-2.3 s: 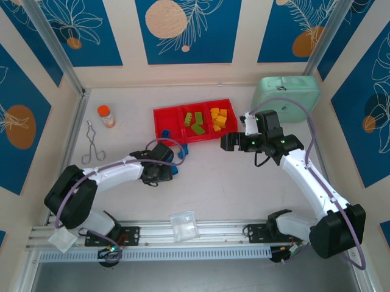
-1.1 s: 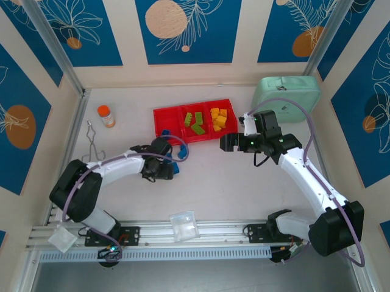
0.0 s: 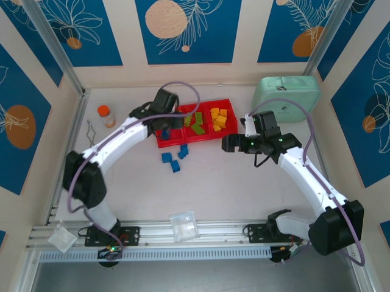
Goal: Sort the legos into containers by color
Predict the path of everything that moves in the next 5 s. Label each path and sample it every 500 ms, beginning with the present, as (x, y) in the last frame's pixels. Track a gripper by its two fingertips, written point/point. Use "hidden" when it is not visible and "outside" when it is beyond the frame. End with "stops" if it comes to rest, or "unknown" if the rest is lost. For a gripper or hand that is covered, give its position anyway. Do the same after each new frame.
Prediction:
blue lego brick: (175, 166) (175, 166) (175, 166) (175, 166) hidden hidden hidden (170, 128) stops
robot's left gripper: (175, 121)/(180, 121) (191, 117)/(201, 116) (166, 122)/(188, 123) (112, 160)/(135, 157) (105, 170)/(129, 167) (107, 169)/(131, 169) (107, 169)/(131, 171) (108, 169)/(132, 171) (111, 168)/(134, 171) stops
robot's right gripper: (225, 144)/(244, 145) (226, 150)/(246, 150) (205, 165)/(226, 163) (177, 167)/(196, 161) (170, 171)/(184, 165) (176, 170)/(182, 167) (164, 120)/(170, 118) (163, 128)/(176, 124) (174, 133)/(194, 130) (177, 145)/(197, 149) (179, 147)/(194, 153)

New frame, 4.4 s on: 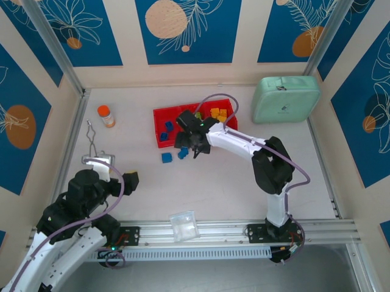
blue lego brick: (182, 154) hidden hidden hidden hidden hidden (174, 134) (174, 134) hidden hidden (174, 134)
robot's left gripper: (112, 168)/(136, 171) (113, 168)/(136, 171) (113, 168)/(136, 171) (113, 168)/(136, 171) (113, 168)/(136, 171) (113, 168)/(136, 171) (130, 171)/(152, 171) (150, 165)/(171, 164) (160, 159)/(174, 158) (167, 155)/(175, 154) (169, 119)/(178, 119)
robot's right gripper: (182, 144)/(202, 147) (179, 146)/(195, 152) (181, 151)/(194, 155) (188, 155)/(192, 156) (153, 115)/(157, 114) (163, 123)/(173, 120) (165, 124)/(185, 119) (210, 138)/(231, 136) (220, 143)/(240, 142) (221, 143)/(242, 143) (222, 145)/(243, 145)

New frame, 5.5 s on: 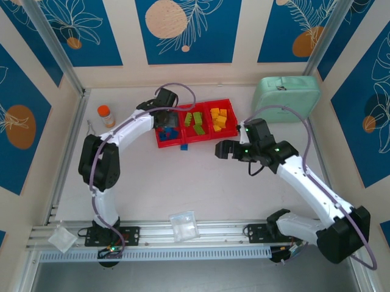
red three-compartment tray: (196, 122) (196, 122) (192, 117) (187, 111) stops
green lego brick: (197, 118) (197, 118) (194, 113) (190, 106) (190, 106) (190, 106) (190, 106) hidden hidden (190, 106) (190, 106)
blue lego brick: (174, 134) (174, 134) (172, 130) (171, 126) (171, 126) hidden hidden (171, 126) stops
blue lego brick: (169, 129) hidden (166, 125) (160, 121) stops
blue lego brick: (184, 147) (184, 147) hidden (183, 140) hidden hidden hidden hidden (166, 114) stops
blue lego brick: (163, 136) (163, 136) (162, 133) (161, 128) stops
robot's left gripper: (157, 121)/(173, 121) (139, 128)/(162, 128) (105, 158)/(129, 156) (101, 167)/(126, 165) (99, 168)/(124, 166) (99, 168)/(124, 167) (99, 169)/(124, 167) (100, 169)/(124, 167) (103, 166)/(128, 164) (110, 152)/(133, 153) (115, 146)/(136, 147)
robot's right gripper: (218, 151)/(238, 152) (195, 156)/(213, 156) (181, 138)/(197, 138) (177, 135)/(192, 132) (176, 145)/(188, 136) (177, 147)/(182, 141) (174, 134)/(178, 129) (163, 113)/(175, 105) (188, 125)/(207, 118) (247, 159)/(268, 155) (253, 145)/(275, 146)

